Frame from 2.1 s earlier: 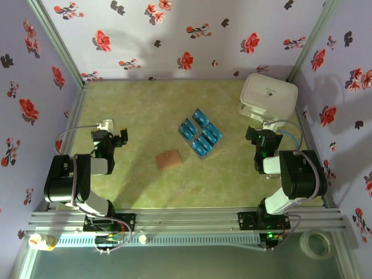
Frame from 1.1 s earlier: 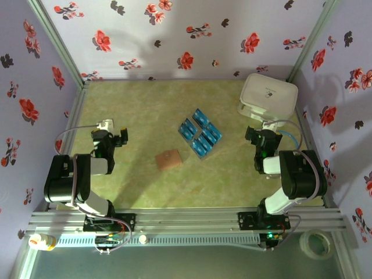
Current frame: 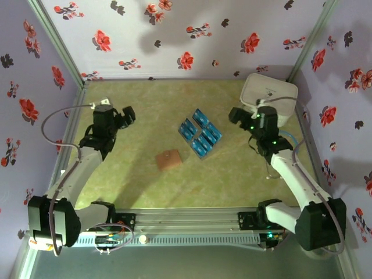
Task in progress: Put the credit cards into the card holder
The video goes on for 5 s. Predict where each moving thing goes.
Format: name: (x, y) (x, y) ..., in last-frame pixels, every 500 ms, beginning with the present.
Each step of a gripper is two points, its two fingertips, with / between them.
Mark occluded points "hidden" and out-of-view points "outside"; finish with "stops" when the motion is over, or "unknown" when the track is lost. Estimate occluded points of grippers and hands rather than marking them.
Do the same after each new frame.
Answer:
brown leather card holder: (169, 160) (169, 160) (169, 160) (168, 159) (162, 156) (159, 154) (159, 154) (158, 150) stops
robot's left gripper: (108, 117)/(128, 109) (126, 147)/(145, 140) (123, 143)/(142, 134) (117, 138)/(135, 128) (117, 138)/(136, 129) (118, 139)/(137, 130) (119, 140)/(137, 131) (120, 140)/(138, 131) (122, 140)/(140, 131) (138, 133)/(155, 126) (146, 137)/(163, 130)
robot's right gripper: (235, 110)/(252, 117) (188, 150)/(203, 150) (172, 161)/(186, 159) (168, 168)/(181, 166) (158, 160)/(171, 158) (158, 151)/(170, 150) (163, 165)/(176, 160) (169, 159)/(182, 152) (169, 141)/(182, 137) (176, 149)/(191, 146) (179, 154)/(193, 152)

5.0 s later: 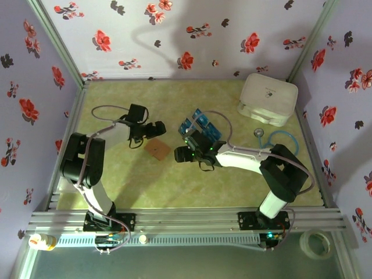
brown leather card holder: (158, 149) (160, 151) (162, 153) (162, 153) (161, 152) (160, 151) (160, 151) (159, 151) (160, 153) (161, 155) (162, 156)
robot's left gripper: (146, 137)/(163, 131) (149, 147)/(165, 140) (142, 154)/(157, 144) (131, 140)/(149, 131) (130, 136)/(148, 127) (130, 136)/(148, 128) (140, 138)/(156, 132) (147, 140)/(162, 133) (151, 146)/(161, 141) (153, 151)/(159, 148) (157, 151)/(158, 150)
robot's right gripper: (179, 154)/(193, 152) (177, 154)/(191, 152) (169, 155)/(182, 154) (161, 163)/(173, 161) (159, 160)/(171, 159) (162, 144)/(174, 144) (166, 149)/(175, 152) (165, 149)/(172, 152) stops

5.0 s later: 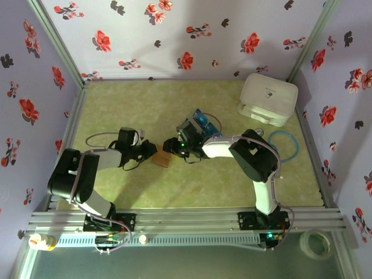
brown leather card holder: (162, 156) (161, 147) (159, 138) (158, 133) (157, 133) (156, 133) (157, 135) (161, 139) (172, 149) (170, 158) (172, 165)
robot's left gripper: (157, 151)/(158, 150) (156, 140)/(157, 140) (153, 129)/(153, 128) (152, 127)/(152, 127) (151, 127)/(152, 127) (151, 127)/(151, 127) (151, 127)/(151, 127) (151, 134)/(155, 132) (155, 142)/(160, 136) (153, 143)/(159, 137) (153, 149)/(163, 145)
robot's right gripper: (165, 148)/(172, 151) (170, 141)/(179, 144) (166, 133)/(178, 134) (158, 133)/(170, 133) (175, 137)/(186, 137) (170, 134)/(182, 135) (171, 132)/(173, 132) (172, 135)/(172, 135) (167, 135)/(167, 135) (177, 147)/(177, 147) (191, 155)/(191, 155)

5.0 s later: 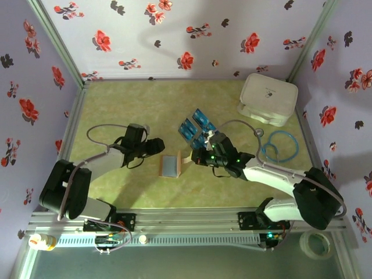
brown leather card holder: (172, 165) (174, 166) (173, 165) (171, 164) (170, 164) (170, 164) (173, 160) (176, 159) (178, 159) stops
clear stand with blue credit cards: (200, 134) (200, 134) (200, 134) (200, 134) (197, 130) (191, 119) stops
robot's left gripper: (153, 149)/(163, 145) (155, 155)/(165, 152) (162, 154)/(162, 154) (160, 151)/(161, 151) (159, 151)/(159, 151) (159, 150)/(159, 150) (163, 146)/(163, 146) (165, 147)/(165, 147) (162, 146)/(168, 143) (162, 144)/(164, 143) (166, 141)/(166, 141)
robot's right gripper: (192, 155)/(192, 155) (197, 162)/(197, 162) (193, 162)/(199, 163) (199, 158)/(206, 160) (199, 154)/(205, 156) (199, 135)/(204, 137) (190, 142)/(196, 143) (182, 156)/(187, 157) stops

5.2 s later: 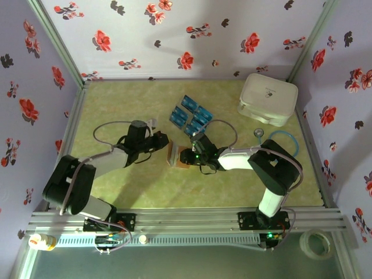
robot's left gripper: (169, 139)/(169, 139) (168, 140)/(168, 140) (166, 142)/(166, 142) (165, 142)/(165, 142) (156, 141)/(162, 140) (151, 145)/(159, 145) (149, 143)/(159, 144) (169, 131)/(180, 129) (167, 155)/(177, 152) (164, 153)/(174, 150) (163, 152)/(173, 150)
robot's right gripper: (182, 157)/(187, 158) (185, 156)/(191, 156) (196, 150)/(203, 151) (185, 149)/(190, 149) (185, 154)/(190, 154) stops

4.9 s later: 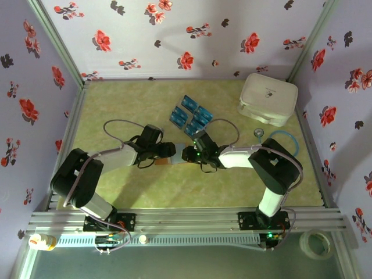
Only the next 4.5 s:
robot's left gripper: (163, 152)/(173, 150) (163, 151)/(173, 149) (163, 150)/(173, 148) (162, 151)/(172, 149) (162, 150)/(172, 149) (165, 144)/(175, 143) (165, 149)/(173, 147) (165, 151)/(173, 150) stops
robot's right gripper: (184, 155)/(188, 156) (185, 147)/(191, 148) (184, 143)/(189, 144) (192, 149)/(196, 150) (193, 149)/(197, 150) (185, 138)/(189, 139) (179, 139)/(183, 140) (179, 143)/(183, 144) (179, 146)/(182, 146) (176, 146)/(180, 146)

